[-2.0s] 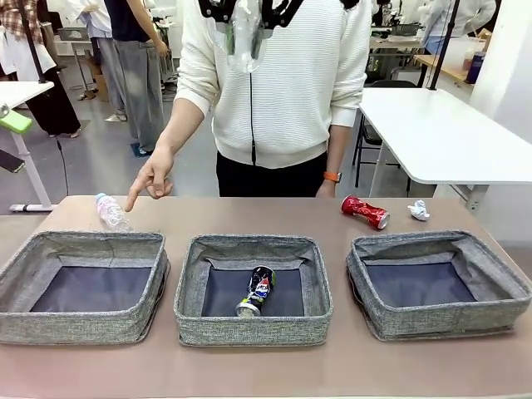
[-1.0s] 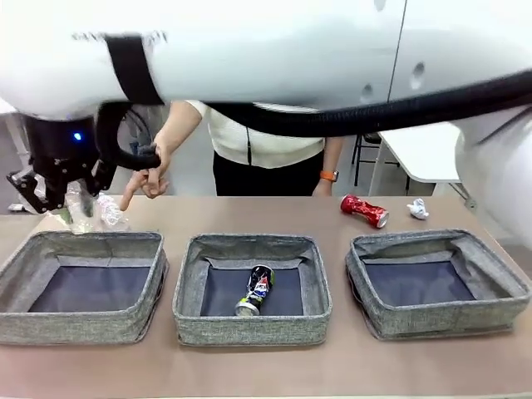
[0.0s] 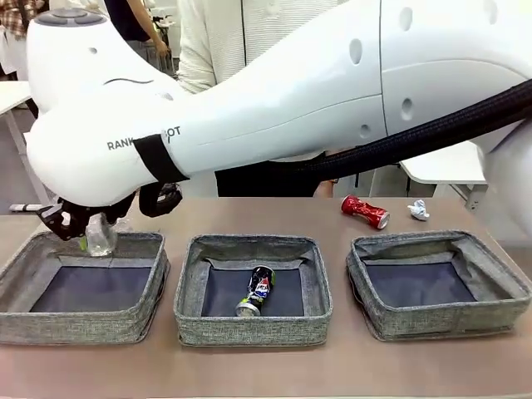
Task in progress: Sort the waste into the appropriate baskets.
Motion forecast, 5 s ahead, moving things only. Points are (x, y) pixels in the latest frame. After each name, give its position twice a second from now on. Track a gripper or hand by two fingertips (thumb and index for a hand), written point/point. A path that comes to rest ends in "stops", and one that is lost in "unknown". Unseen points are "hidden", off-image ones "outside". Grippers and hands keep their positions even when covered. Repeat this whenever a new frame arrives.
clear plastic cup: (100, 234) (94, 271) (95, 286) stops
hand on the left: outside outside outside (202, 206)/(195, 219) (192, 205)/(186, 219) (198, 204)/(192, 218) (200, 204)/(194, 218) (219, 203)/(213, 217) stops
hand on the right: (313, 204)/(318, 219) (311, 204)/(316, 219) (304, 204)/(309, 219) (293, 204)/(298, 219) outside (293, 204)/(298, 218) (297, 203)/(302, 217) (309, 203)/(314, 217) (312, 203)/(317, 217) (313, 203)/(318, 217) (313, 191)/(313, 201)
robot's left gripper: outside outside outside outside outside/(6, 202) outside outside outside stops
robot's right gripper: (106, 232)/(73, 244) (113, 230)/(66, 248) (128, 220)/(75, 239) (195, 193)/(140, 198) (292, 218)/(234, 211) (289, 207)/(237, 188) (392, 184)/(388, 126) (520, 187)/(530, 129) outside (530, 199)/outside outside

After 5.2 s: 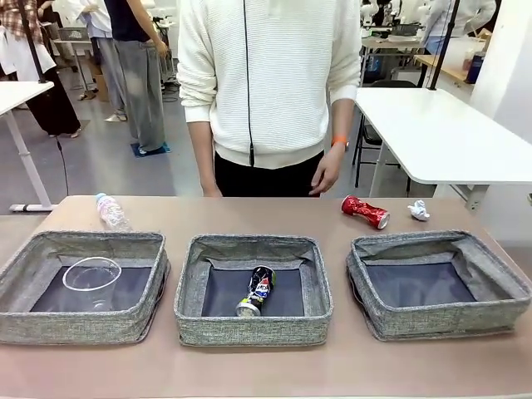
hand on the right: (313, 185)/(310, 194) (330, 160)/(352, 180) (327, 161)/(352, 183) (327, 160)/(350, 181) (326, 161)/(349, 183) (325, 161)/(348, 184) stops
robot's right gripper: outside outside (529, 200)/outside (412, 187)/(378, 167) (406, 188)/(370, 175) (406, 188)/(370, 175) (414, 192)/(377, 187) (394, 201)/(369, 208) (382, 219)/(359, 222) (376, 216)/(363, 218) (374, 216)/(363, 216)

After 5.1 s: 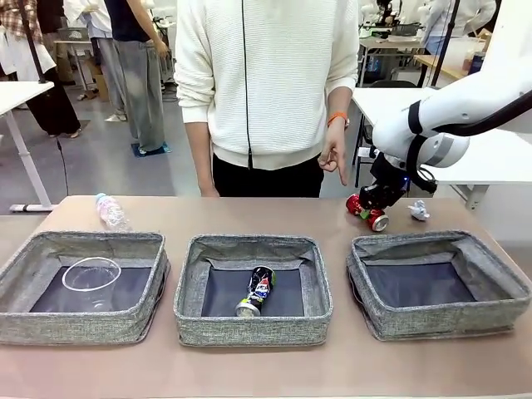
crushed red soda can: (367, 213) (385, 195) (403, 172) (405, 160) (363, 134) (294, 80) (255, 74) (241, 75) stops
hand on the left: (219, 203)/(213, 217) (217, 203)/(211, 217) (211, 204)/(205, 218) (199, 205)/(194, 219) (192, 205)/(186, 219) (191, 205)/(185, 219) (197, 205)/(191, 219) (207, 203)/(201, 217) (216, 200)/(210, 214) stops
hand on the right: (321, 162)/(345, 185) (315, 162)/(321, 176) (309, 178)/(307, 188) (302, 203)/(307, 216) (295, 202)/(301, 216) (294, 202)/(300, 216) (297, 202)/(302, 217) (302, 203)/(307, 217) (303, 202)/(308, 216) (286, 178)/(292, 197) (264, 166)/(273, 194)
robot's right gripper: (374, 216)/(364, 216) (377, 214)/(367, 215) (429, 170)/(412, 168) (409, 167)/(389, 164) (368, 149)/(348, 146) (296, 79)/(269, 74) (253, 84)/(226, 79) stops

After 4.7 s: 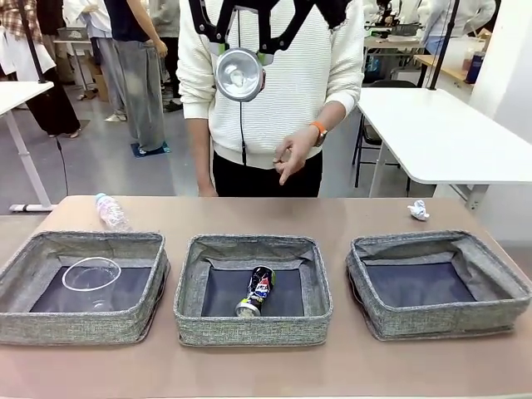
crushed red soda can: (240, 75) (241, 75) (238, 177) (246, 243) (256, 267) (247, 312) (253, 310) stops
crushed black Pepsi can: (256, 293) (256, 293) (256, 293) (256, 293) (257, 290) (261, 283) stops
hand on the left: (218, 200)/(212, 214) (216, 199)/(209, 214) (215, 199)/(208, 214) (214, 199)/(207, 214) (214, 199)/(207, 214) (214, 199)/(207, 214) (204, 201)/(198, 215) (193, 203)/(187, 217) (192, 203)/(187, 217) (192, 203)/(186, 217) (205, 202)/(199, 216)
hand on the right: (275, 161)/(281, 185) (256, 170)/(269, 200) (257, 170)/(269, 200) (257, 170)/(269, 200) outside outside (288, 197)/(292, 210) (293, 202)/(299, 216) (292, 202)/(297, 217) (290, 203)/(295, 217) (299, 203)/(304, 217)
robot's right gripper: (251, 84)/(223, 78) (251, 84)/(223, 78) (229, 141)/(203, 137) (261, 270)/(240, 272) (282, 243)/(231, 243) (279, 238)/(229, 237) (265, 222)/(211, 207) (395, 153)/(380, 85) (479, 146)/(496, 79) (468, 153)/(482, 84) (469, 153)/(483, 84)

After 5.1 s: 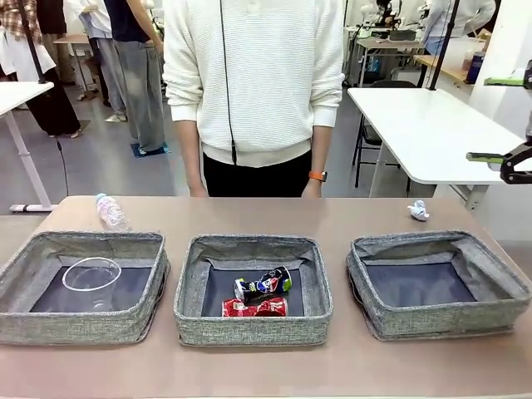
hand on the right: (302, 203)/(307, 217) (314, 183)/(310, 188) (368, 172)/(397, 184) (372, 173)/(402, 188) stops
robot's right gripper: (469, 153)/(483, 84) (469, 153)/(483, 84) (469, 153)/(483, 84) (469, 153)/(483, 84) (445, 182)/(421, 142) (498, 175)/(458, 158) (521, 174)/(475, 166) (486, 169)/(446, 165) (465, 180)/(427, 177) (454, 191)/(418, 189) (445, 192)/(410, 190)

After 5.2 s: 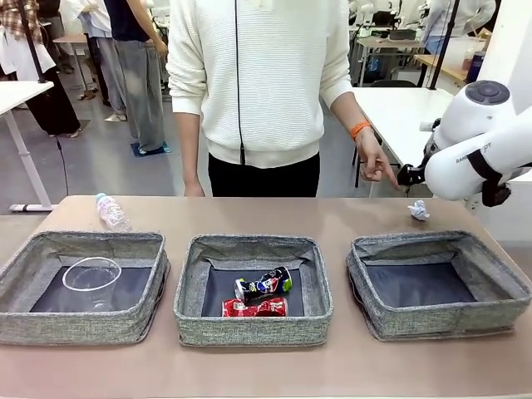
crumpled white paper ball: (419, 210) (419, 210) (419, 210) (419, 210) (419, 210) (418, 210) (418, 211) (436, 201) (455, 191) (463, 162) (460, 127)
hand on the right: (369, 175)/(399, 190) (369, 175)/(398, 190) (370, 175)/(399, 190) (370, 175)/(399, 190) (370, 175)/(400, 190) (370, 175)/(400, 190) (370, 175)/(400, 190) (363, 171)/(381, 184) (356, 168)/(361, 178) (333, 179)/(334, 191) (305, 200)/(311, 214)
robot's right gripper: (441, 190)/(407, 188) (437, 191)/(404, 190) (446, 200)/(413, 199) (443, 204)/(410, 203) (441, 208)/(408, 206) (440, 213)/(408, 210) (424, 217)/(416, 216) (424, 215)/(416, 214) (426, 213)/(422, 213) (484, 161)/(480, 159) (414, 164)/(409, 161)

